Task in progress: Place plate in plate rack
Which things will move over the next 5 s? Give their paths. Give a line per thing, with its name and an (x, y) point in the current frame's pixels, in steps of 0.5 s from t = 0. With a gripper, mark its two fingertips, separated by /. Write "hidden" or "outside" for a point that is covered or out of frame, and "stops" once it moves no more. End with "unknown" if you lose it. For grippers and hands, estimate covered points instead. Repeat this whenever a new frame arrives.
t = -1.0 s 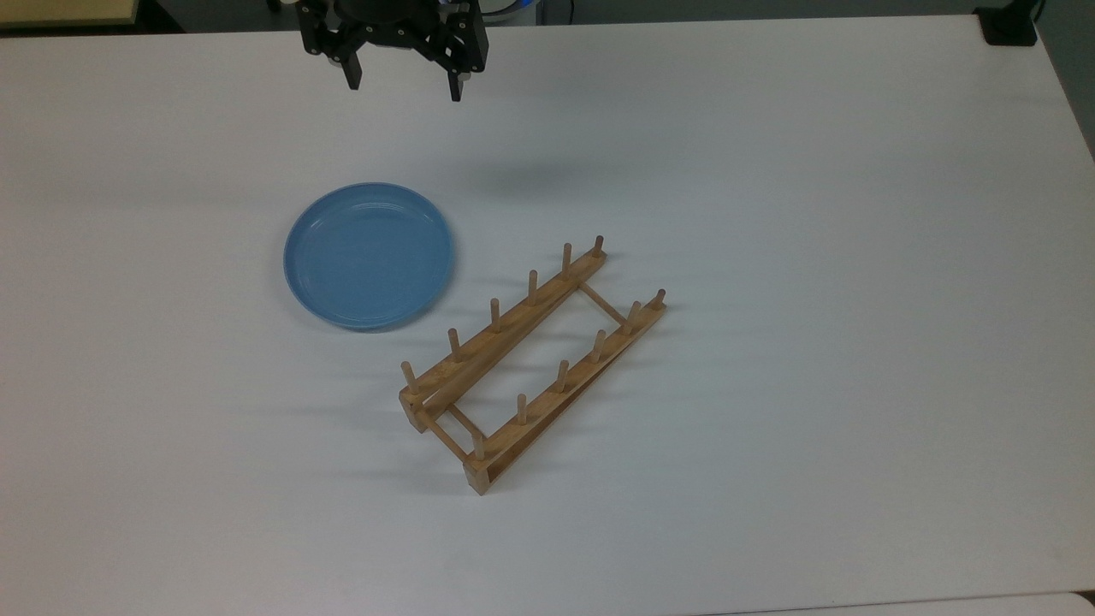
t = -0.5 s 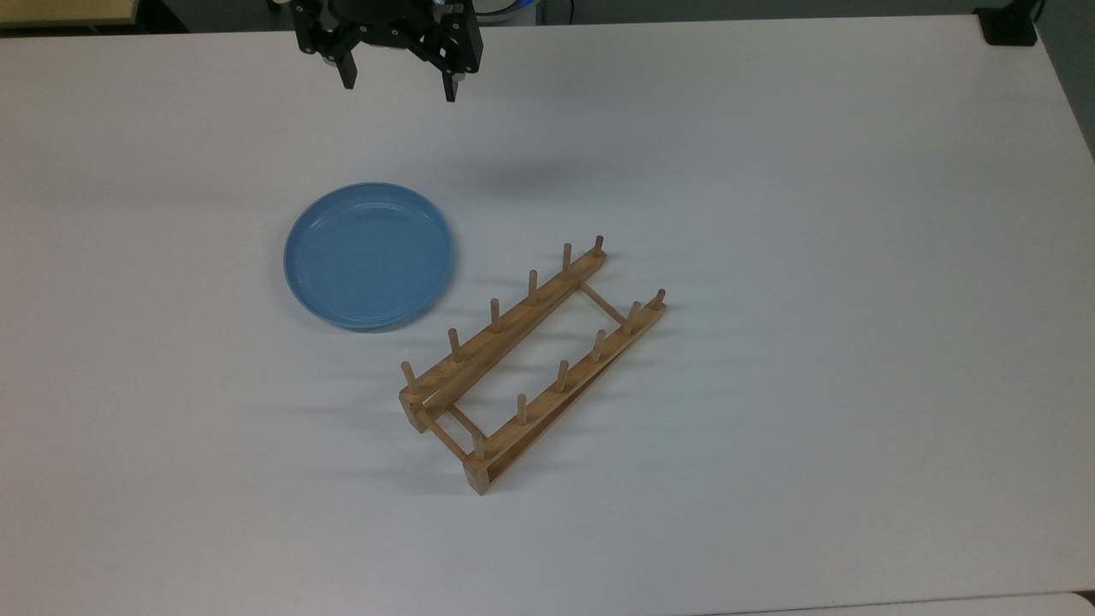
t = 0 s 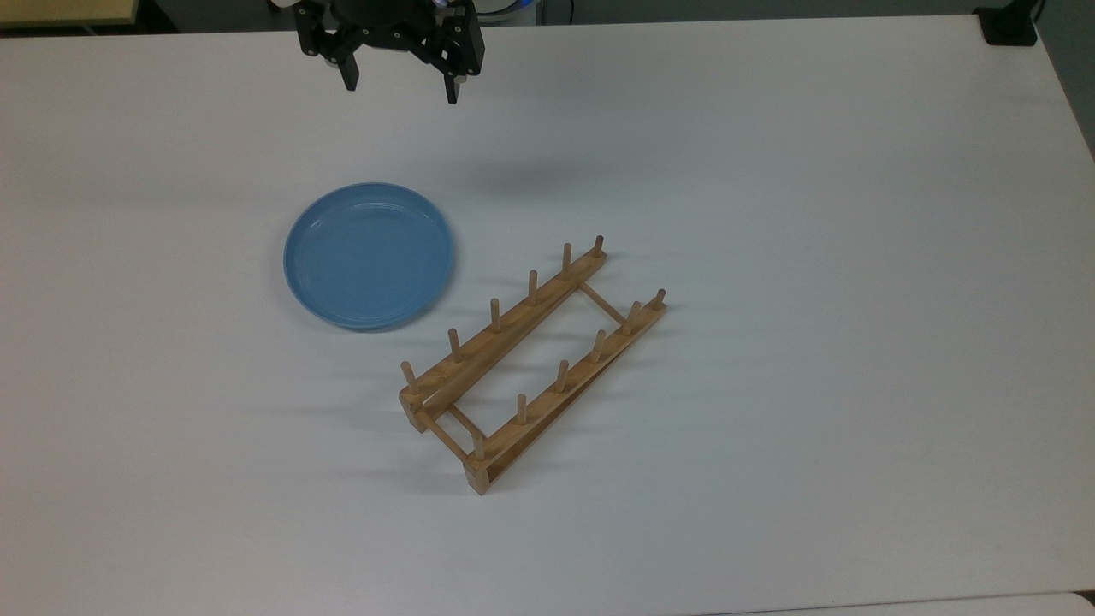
gripper: (357, 85)/(449, 97) (358, 86)/(449, 98) (352, 85)/(443, 98) (351, 85)/(442, 98) (351, 95)/(440, 108) (289, 111)/(375, 120) (234, 181)/(307, 182) (237, 244)/(299, 246) (266, 269)/(310, 270) (275, 274)/(305, 275) (289, 276)/(298, 276)

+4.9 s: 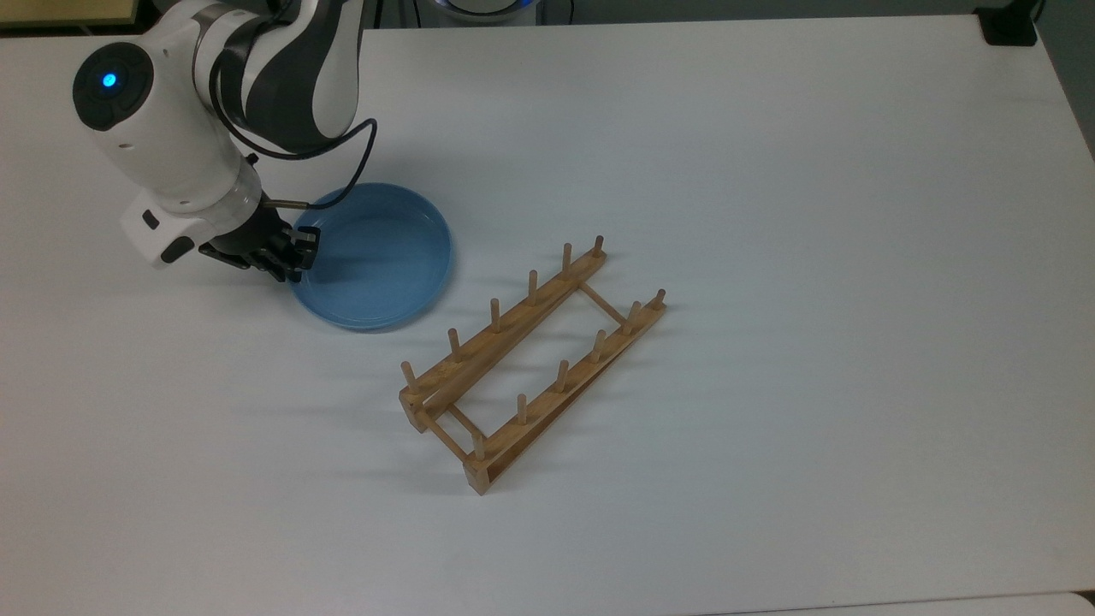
blue plate: (368, 257) (373, 281) (344, 262) (281, 203) (361, 208) (454, 297) (502, 339) (499, 345) stops
gripper: (285, 276)/(299, 276) (293, 278)/(297, 278) (257, 263)/(261, 262) (141, 181)/(148, 181) (217, 140)/(225, 141) (373, 228)/(379, 231) (441, 276)/(446, 278) (438, 295)/(442, 297) (411, 299)/(452, 316) (430, 271)/(520, 314) (505, 208)/(597, 231)

